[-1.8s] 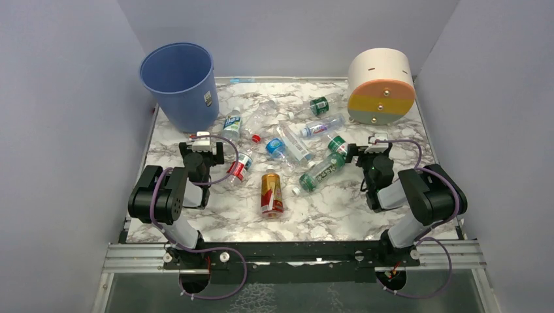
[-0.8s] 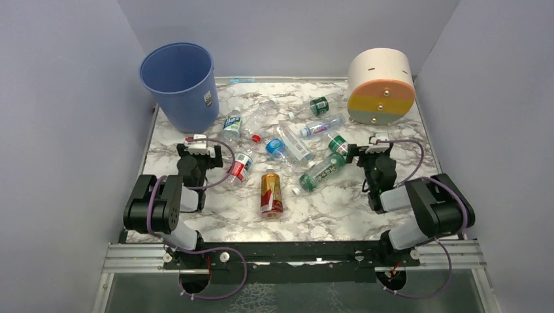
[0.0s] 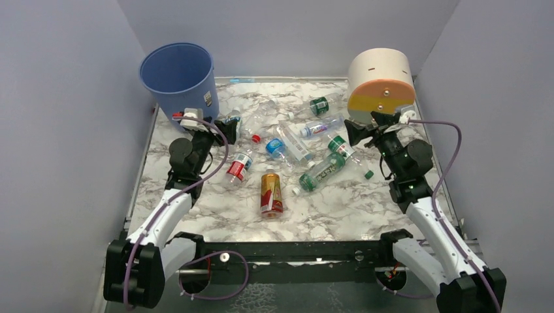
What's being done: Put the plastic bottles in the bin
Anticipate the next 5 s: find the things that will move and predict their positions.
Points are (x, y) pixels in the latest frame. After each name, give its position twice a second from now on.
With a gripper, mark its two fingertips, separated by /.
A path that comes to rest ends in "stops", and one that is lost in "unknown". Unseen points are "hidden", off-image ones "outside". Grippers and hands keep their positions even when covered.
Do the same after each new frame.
robot's left gripper: (214, 116)/(237, 119) (225, 117)/(244, 115) (251, 143)/(268, 142) (269, 154)/(288, 156) (274, 159)/(294, 165) (284, 166)/(304, 173) (289, 168)/(308, 177) (301, 175)/(319, 188) (309, 181)/(327, 194) (314, 178)/(332, 191) (315, 178)/(333, 190)
robot's right gripper: (347, 119)/(371, 111) (327, 131)/(342, 130) (325, 162)/(341, 169) (325, 170)/(341, 183) (324, 163)/(338, 178) (320, 159)/(333, 174) (322, 161)/(329, 169) (326, 154)/(333, 160) (328, 155)/(334, 161) (326, 159)/(332, 165) (325, 160)/(331, 165)

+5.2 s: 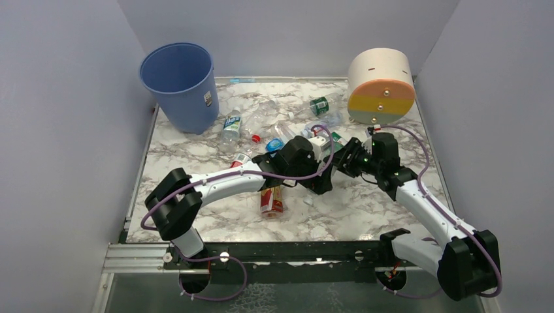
green-tinted bottle with white cap: (325, 171) (325, 171) (324, 169) (323, 165) (310, 141) (275, 94) (233, 52) (189, 35) (176, 44) (190, 59) hidden
robot's left gripper: (317, 178)/(333, 189) (318, 179)/(332, 189) (319, 180)/(331, 188) (315, 175)/(328, 184) (298, 156)/(313, 163) (269, 113)/(285, 116) (233, 69)/(249, 67) (195, 50)/(208, 43) (176, 53)/(187, 44) (173, 61)/(188, 50) (173, 62)/(189, 50)
robot's right gripper: (325, 160)/(331, 165) (324, 159)/(332, 166) (322, 160)/(335, 172) (327, 148)/(342, 159) (337, 144)/(353, 154) (336, 152)/(352, 161) (334, 161)/(350, 169) (334, 164)/(350, 172) stops

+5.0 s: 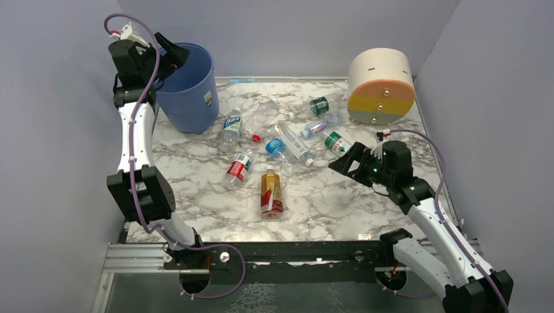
clear bottle with green cap and label: (345, 150) (345, 150) (345, 151) (346, 151) (344, 155) (342, 159) (340, 157) (336, 152) (329, 151) (315, 160) (303, 167)
robot's left gripper: (173, 62)/(189, 50) (225, 102)/(243, 96) (268, 161)/(286, 162) (271, 167)/(289, 169) (270, 166)/(289, 169) (272, 158)/(291, 161) (272, 158)/(291, 162) (273, 155)/(292, 158) (281, 153)/(298, 154) (286, 152)/(301, 151) (287, 154)/(301, 152)
robot's right gripper: (330, 165)/(347, 173) (330, 152)/(349, 160) (330, 138)/(351, 145) (332, 132)/(354, 136) (331, 142)/(353, 146) (332, 161)/(348, 164) (332, 158)/(345, 160) (327, 154)/(339, 156) (319, 156)/(330, 156) (306, 167)/(315, 164) (293, 177)/(301, 173)

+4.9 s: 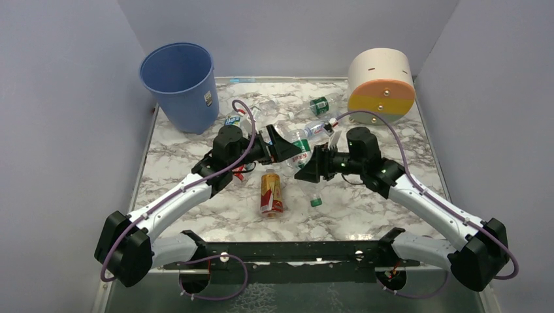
clear bottle with green cap and label: (305, 166) (297, 170) (293, 171) (291, 170) (290, 170) (284, 158) (275, 137) (256, 109) (211, 80) (172, 66) (163, 56)
robot's left gripper: (287, 152)/(301, 150) (285, 155)/(300, 153) (284, 155)/(296, 154) (284, 155)/(295, 154) (284, 155)/(294, 154) (282, 153)/(292, 153) (272, 144)/(283, 142) (249, 95)/(259, 92) (196, 71)/(206, 65) (157, 54)/(165, 46) (142, 45)/(151, 37)
robot's right gripper: (296, 176)/(303, 172) (285, 182)/(293, 178) (282, 180)/(290, 175) (280, 180)/(289, 175) (278, 180)/(290, 175) (281, 179)/(296, 172) (295, 166)/(311, 157) (296, 174)/(313, 166) (297, 184)/(313, 178) (295, 189)/(310, 182) (291, 193)/(305, 186)

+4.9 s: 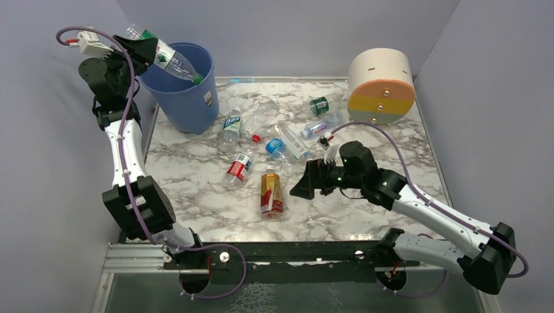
clear bottle with green cap and label: (164, 56) (157, 54) (166, 74) hidden hidden hidden hidden hidden hidden hidden hidden
robot's left gripper: (144, 46)/(154, 38) (134, 44)/(145, 37) (132, 50)/(148, 39) (136, 54)/(152, 41) (156, 70)/(171, 59) (234, 146)/(247, 138) (243, 159)/(257, 155) stops
robot's right gripper: (291, 192)/(306, 186) (291, 197)/(305, 191) (290, 197)/(305, 191) (290, 196)/(304, 190) (289, 196)/(303, 190) (286, 184)/(302, 178) (296, 147)/(317, 146) (297, 143)/(316, 140) (292, 148)/(311, 144) (289, 153)/(307, 148) (289, 153)/(302, 148)

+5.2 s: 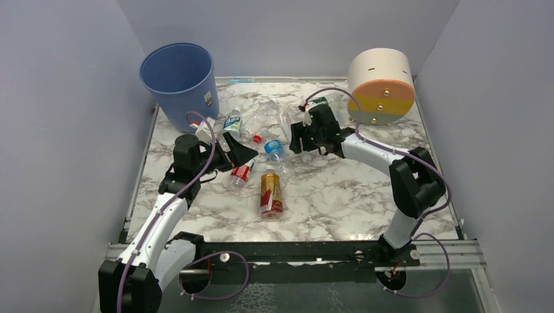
clear bottle with white cap: (290, 131) (293, 129) (292, 136) (288, 145) (286, 149) (282, 150) (276, 156) stops
robot's left gripper: (244, 157)/(258, 153) (245, 156)/(259, 151) (248, 153)/(259, 147) (244, 146)/(255, 139) (245, 145)/(262, 140) (254, 150)/(273, 146) (261, 147)/(277, 141) (265, 153)/(278, 144) (269, 152)/(276, 147) stops
robot's right gripper: (290, 147)/(303, 143) (294, 145)/(306, 141) (294, 155)/(304, 151) (289, 164)/(298, 161) (287, 165)/(296, 163) (283, 167)/(291, 164) (275, 175)/(283, 171) (275, 174)/(284, 170) (275, 174)/(284, 170) (274, 175)/(286, 170) (277, 176)/(292, 169)

